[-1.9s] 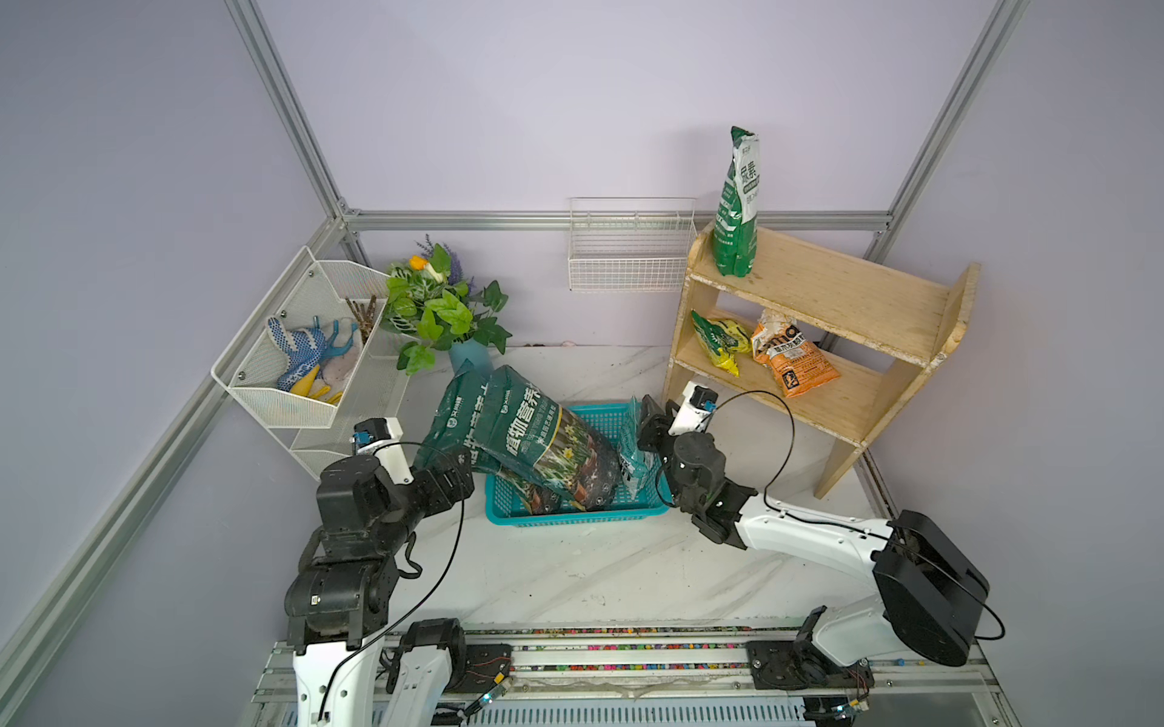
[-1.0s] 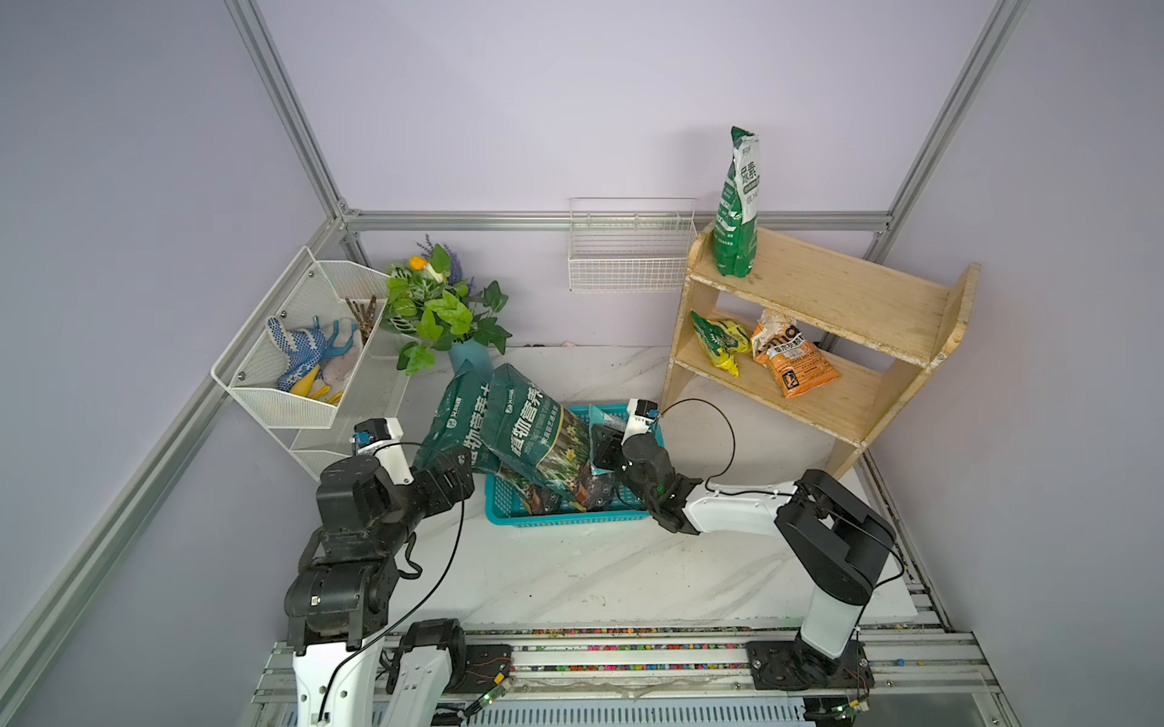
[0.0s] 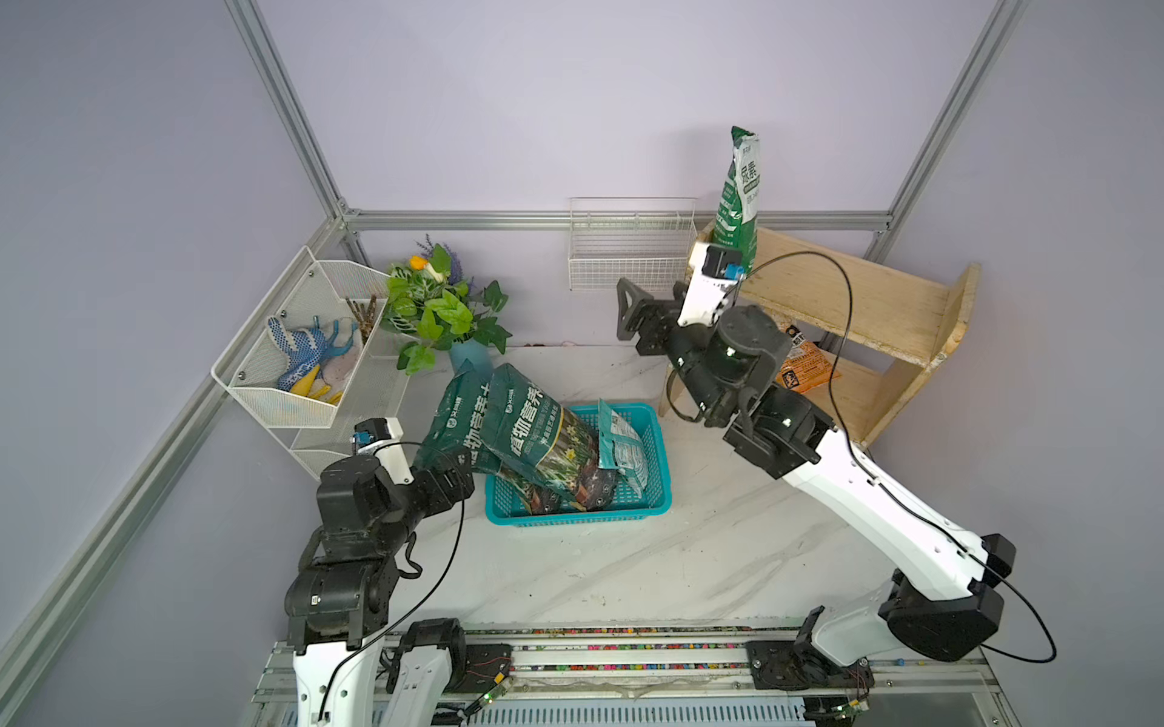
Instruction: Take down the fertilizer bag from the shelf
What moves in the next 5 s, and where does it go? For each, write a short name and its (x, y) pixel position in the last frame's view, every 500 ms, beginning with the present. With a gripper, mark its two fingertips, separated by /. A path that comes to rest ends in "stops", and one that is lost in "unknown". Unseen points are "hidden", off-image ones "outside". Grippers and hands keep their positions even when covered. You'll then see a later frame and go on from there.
green and white fertilizer bag: (737, 205) (737, 205) (737, 205) (737, 205) (737, 205) (734, 201) (742, 210) (707, 244) (670, 290) (638, 354) (634, 394)
robot's right gripper: (621, 283)/(673, 285) (686, 250)/(750, 252) (706, 237)/(771, 237) (713, 222)/(778, 222) (702, 216)/(761, 214) (732, 210)/(741, 210) (742, 216)/(748, 216) (704, 262)/(712, 261) (672, 305)/(679, 303) (647, 361)/(653, 359) (642, 396)/(648, 394)

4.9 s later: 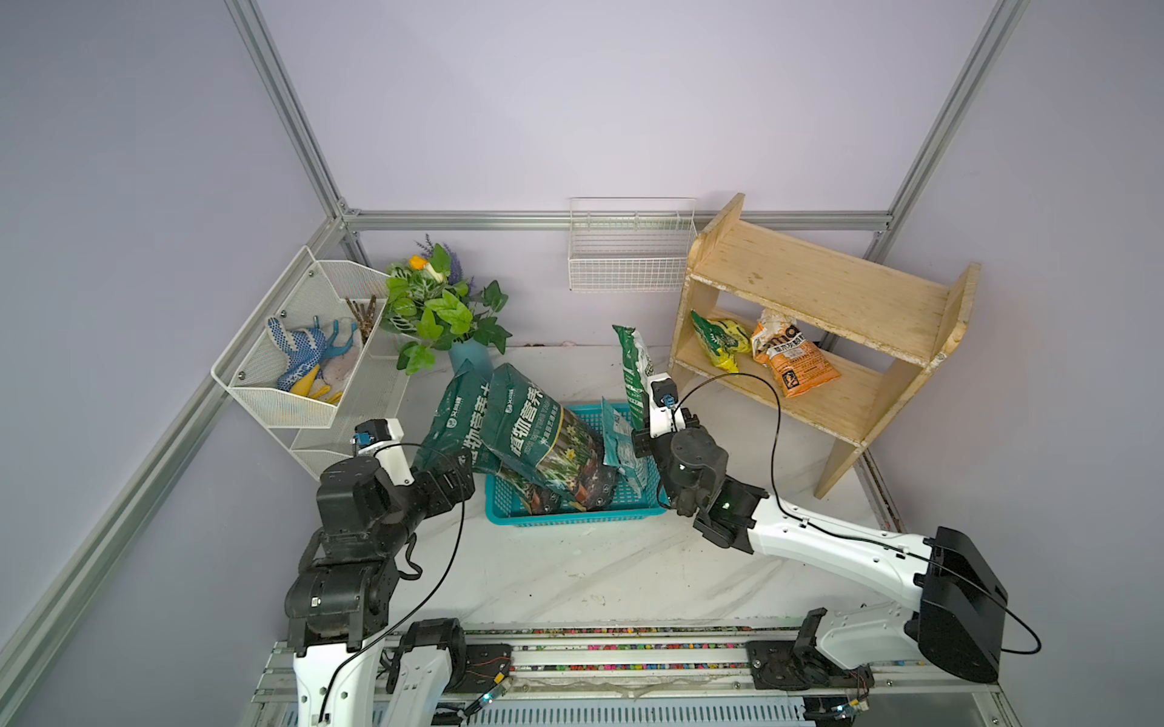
green and white fertilizer bag: (635, 389) (629, 413) (631, 420) (634, 416) (643, 420) (636, 425) (626, 426) stops
robot's right gripper: (645, 393)/(651, 391) (639, 414)/(645, 413) (639, 424)/(644, 423) (636, 421)/(641, 421) (652, 435)/(657, 435) (629, 436)/(635, 436) (621, 440)/(627, 439) (628, 443)/(634, 442) (620, 443)/(625, 443) (609, 441)/(614, 440) (615, 436)/(620, 434)

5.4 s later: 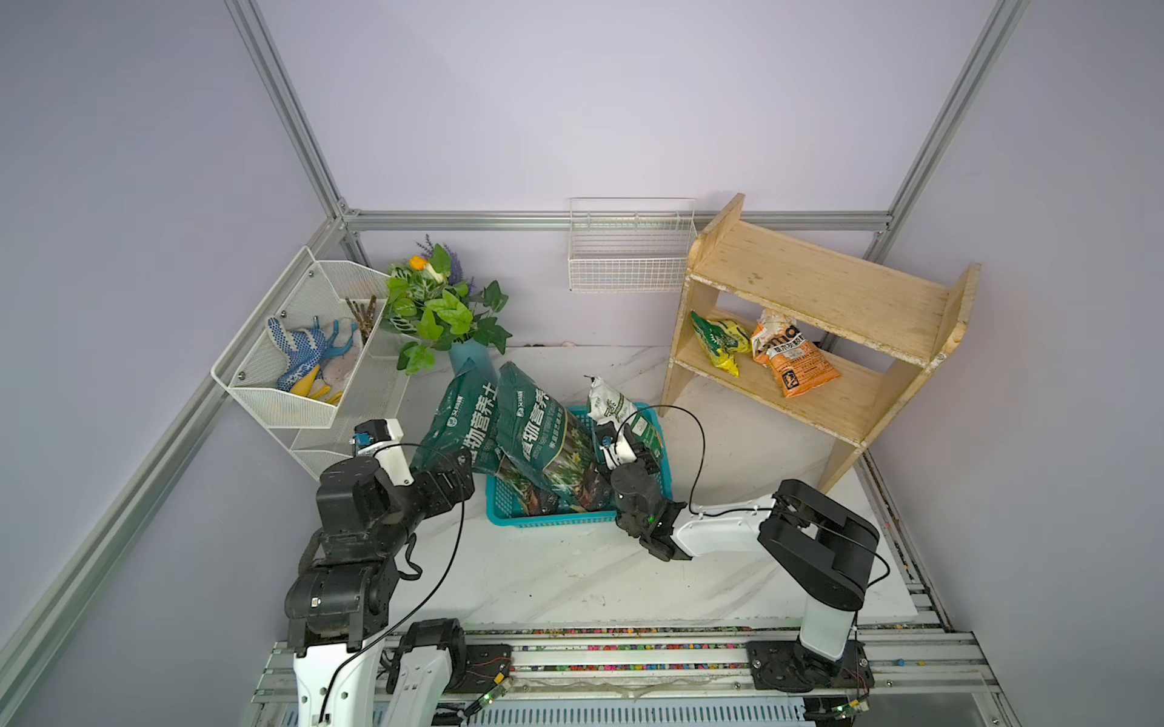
robot's right gripper: (624, 430)/(629, 428) (621, 433)/(627, 432) (618, 460)/(650, 446) (658, 350)/(708, 346) (735, 376)/(785, 381) (750, 357)/(789, 365) (749, 350)/(783, 360) (756, 353)/(794, 363) (766, 361)/(819, 367) (760, 367)/(808, 367) (792, 365)/(797, 365)

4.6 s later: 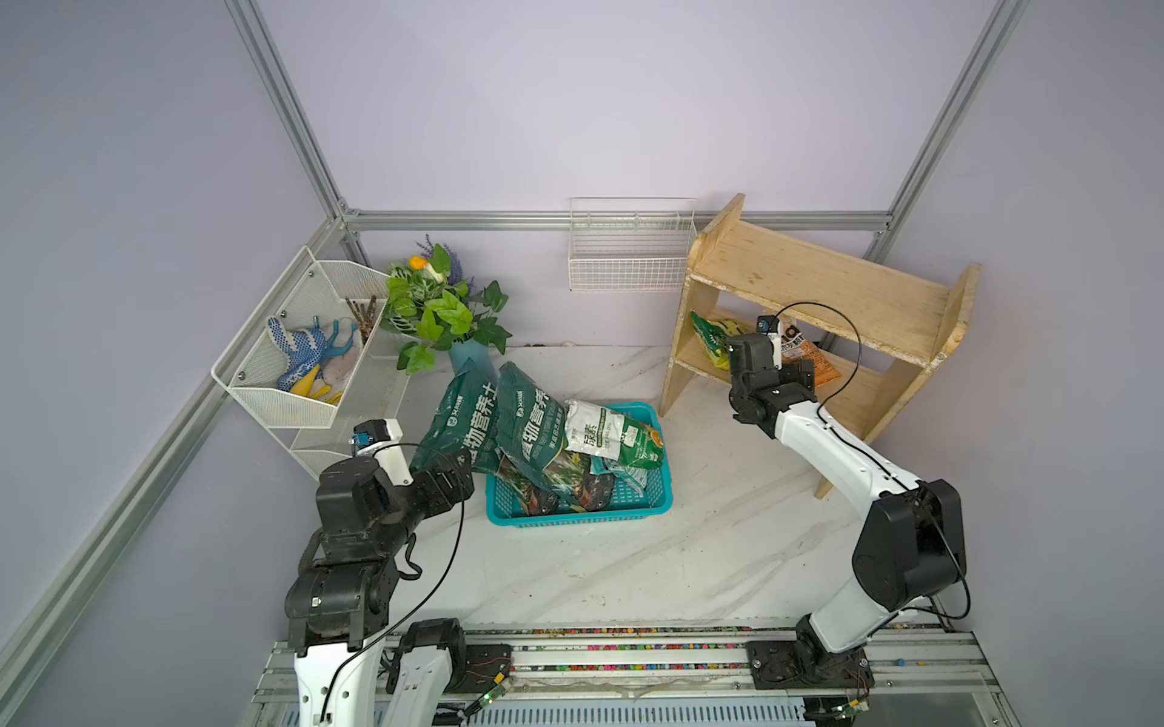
orange fertilizer bag: (793, 358) (795, 353) (772, 365) (750, 378) (727, 391) (679, 410) (633, 436) (617, 440) (610, 449) (605, 451) (609, 466)
robot's right gripper: (763, 366)/(811, 367) (792, 364)/(798, 365) (792, 378)/(799, 379) (788, 394)/(794, 396) (744, 413)/(750, 413) (687, 427)/(689, 426) (637, 454)/(639, 453) (626, 452)/(627, 451) (619, 460)/(620, 459) (613, 457)/(615, 456) (620, 475)/(621, 474)

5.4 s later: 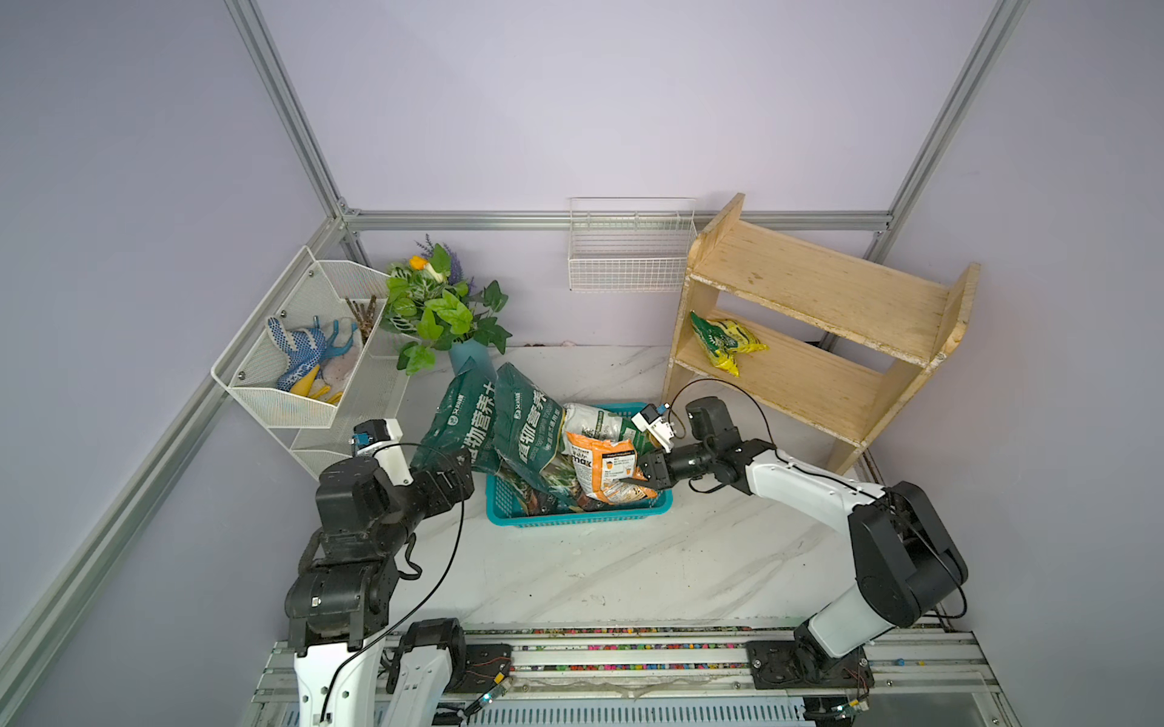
robot's right gripper: (622, 476)/(624, 475) (637, 458)/(651, 451) (622, 472)/(642, 450) (596, 473)/(604, 464) (596, 470)/(597, 469) (620, 446)/(620, 445) (630, 443)/(630, 443) (639, 441)/(640, 441) (621, 451)/(633, 441) (683, 348)/(726, 342) (682, 378)/(722, 372)

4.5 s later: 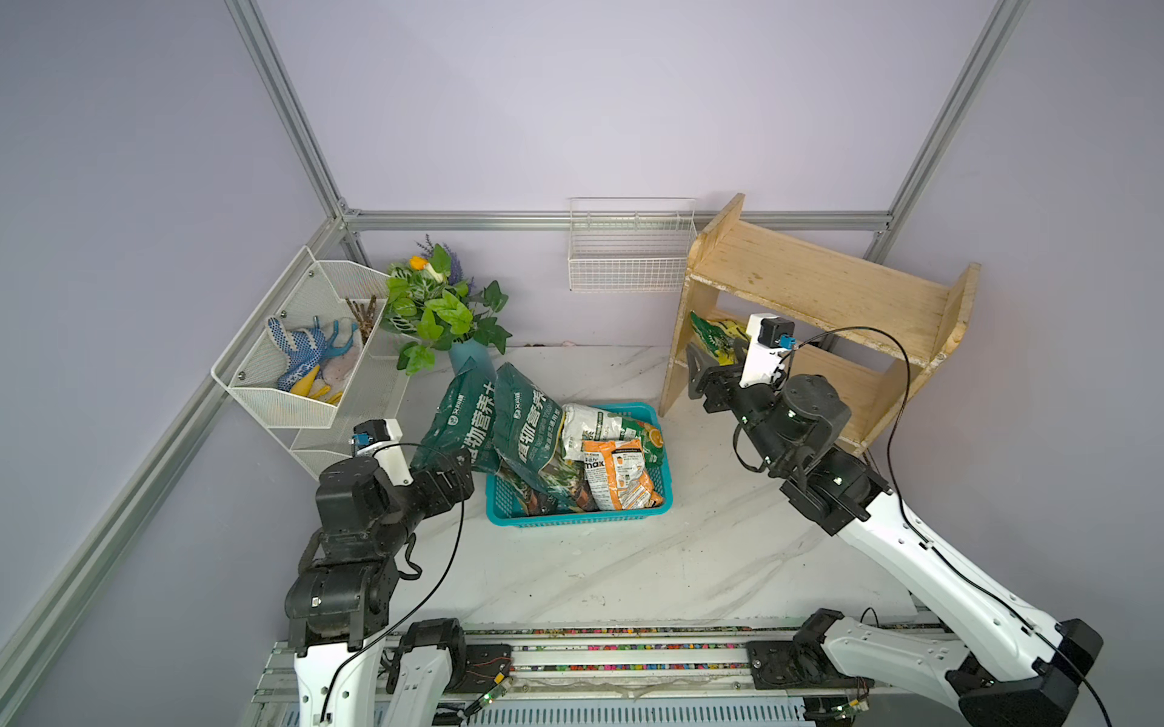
yellow and green packet: (717, 344) (717, 344) (717, 344) hidden hidden (704, 353) (675, 376) (642, 423) (613, 460) (608, 470) (604, 478)
robot's right gripper: (687, 347)/(730, 342) (683, 376)/(724, 370) (684, 355)/(726, 349) (689, 349)/(719, 344) (707, 347)/(708, 347) (717, 356)/(718, 356) (689, 375)/(690, 374) (668, 417)/(669, 416) (632, 450)/(632, 449) (623, 462)/(623, 462) (612, 463)/(613, 462)

